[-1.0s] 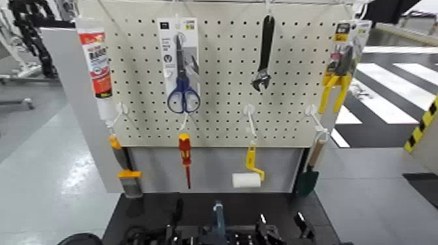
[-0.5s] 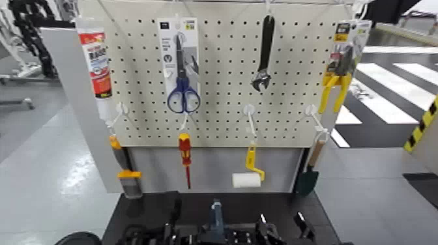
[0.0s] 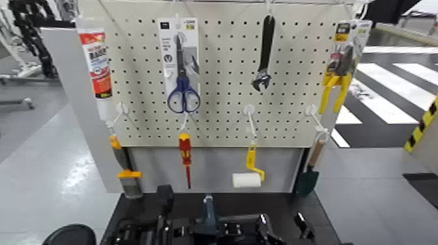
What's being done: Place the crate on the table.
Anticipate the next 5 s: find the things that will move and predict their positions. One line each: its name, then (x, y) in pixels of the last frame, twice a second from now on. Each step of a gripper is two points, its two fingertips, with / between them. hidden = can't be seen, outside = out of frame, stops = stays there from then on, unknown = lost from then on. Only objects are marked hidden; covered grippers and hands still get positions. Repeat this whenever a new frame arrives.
dark blue crate with handle: (212, 236) (206, 230) (204, 227) (203, 225) (204, 225) (205, 227) stops
left gripper: (242, 228)/(240, 235) (233, 214)/(233, 222) (231, 206)/(230, 214) (229, 200)/(229, 208) (229, 198)/(229, 208) (228, 195)/(228, 208) (222, 188)/(220, 210) (213, 189)/(209, 206) (196, 192)/(191, 202) (177, 193)/(174, 203) (145, 201)/(162, 210)

